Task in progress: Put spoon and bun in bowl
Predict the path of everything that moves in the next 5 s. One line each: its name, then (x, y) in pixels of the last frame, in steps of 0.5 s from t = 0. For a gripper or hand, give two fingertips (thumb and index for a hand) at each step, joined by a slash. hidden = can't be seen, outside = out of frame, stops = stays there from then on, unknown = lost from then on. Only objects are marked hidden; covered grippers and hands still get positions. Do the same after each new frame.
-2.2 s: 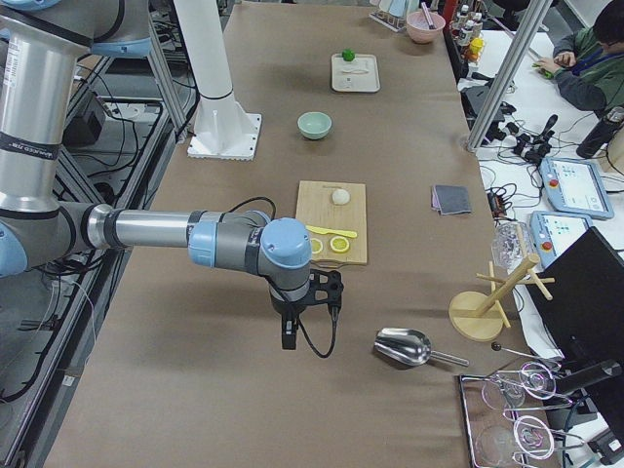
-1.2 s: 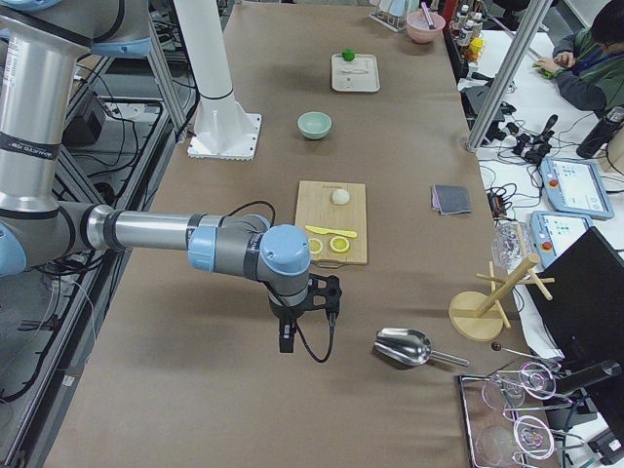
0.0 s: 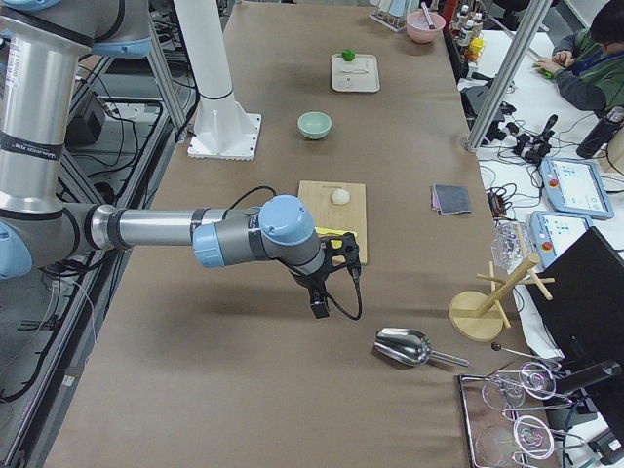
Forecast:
white spoon: (354, 71) (354, 71) (354, 71) (354, 71) (354, 71) (354, 71) (354, 71) (354, 71) (354, 71) (345, 81) (333, 97)
human hand on the right: (563, 62)/(554, 61) (563, 63)/(554, 62) (563, 63)/(554, 62) (562, 63)/(553, 62) (561, 63)/(553, 62) (560, 60)/(552, 59) (558, 51)/(551, 50) (556, 42)/(549, 40) outside outside outside
robot's left gripper: outside outside/(368, 3) (373, 14)/(369, 19) (368, 37)/(365, 43) (365, 54)/(364, 62) (364, 63)/(363, 70) (363, 66)/(362, 71) (362, 68)/(361, 72) (362, 70)/(362, 71) (362, 71)/(362, 72) (341, 102)/(342, 103)
robot's right gripper: (320, 275)/(325, 310) (331, 253)/(333, 287) (348, 220)/(348, 249) (353, 193)/(351, 217) (348, 188)/(344, 211) stops

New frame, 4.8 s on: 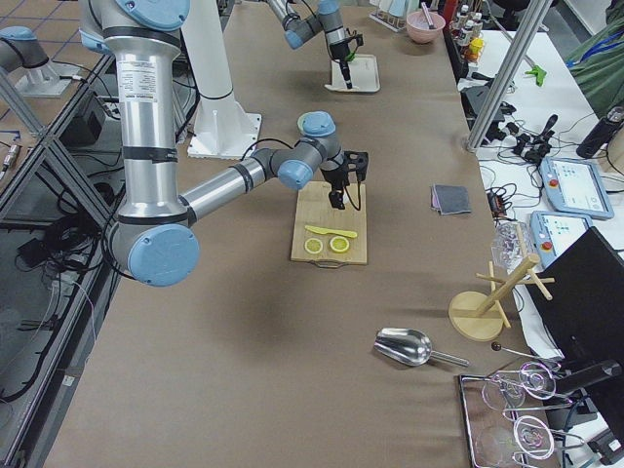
white spoon: (338, 88) (326, 112) hidden hidden (323, 124) stops
white round bun: (340, 196) (340, 196) (340, 196) (340, 196) (340, 196) (340, 196) (340, 196) (340, 192) (339, 168) (338, 143) (329, 126)
robot's left gripper: (351, 87)/(351, 88) (331, 113)/(332, 114) (328, 114)/(329, 116) (332, 97)/(331, 103) (352, 68)/(347, 75) (355, 62)/(350, 70) stops
robot's right gripper: (346, 187)/(342, 209) (346, 186)/(342, 208) (346, 185)/(342, 207) (347, 179)/(342, 200) (340, 178)/(336, 195) (339, 187)/(335, 201) (340, 189)/(338, 199) (340, 192)/(339, 196) (345, 174)/(344, 176) (341, 142)/(340, 143) (325, 120)/(324, 121)

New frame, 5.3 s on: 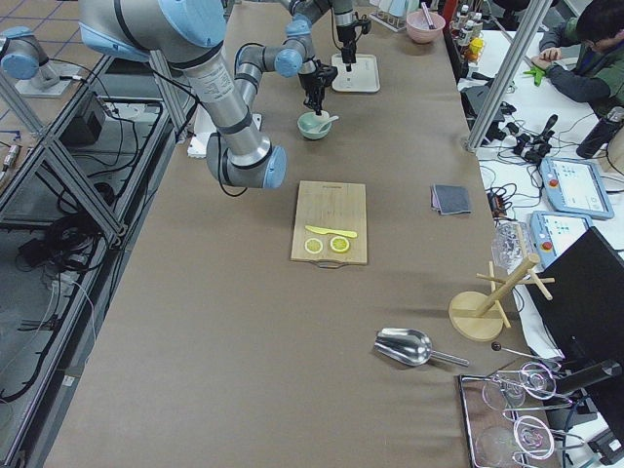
white round bun: (321, 117) (317, 122) (313, 126) stops
robot's left gripper: (354, 64)/(349, 72) (354, 64)/(350, 72) (355, 61)/(351, 68) (365, 34)/(359, 44) (365, 11)/(360, 21) outside/(352, 2) outside outside stops
robot's right gripper: (320, 114)/(319, 115) (320, 104)/(314, 114) (340, 110)/(332, 125) (363, 157)/(360, 176) (363, 215)/(364, 240) (332, 289)/(336, 320) (305, 324)/(304, 359) (304, 316)/(303, 352) (298, 302)/(295, 337) stops

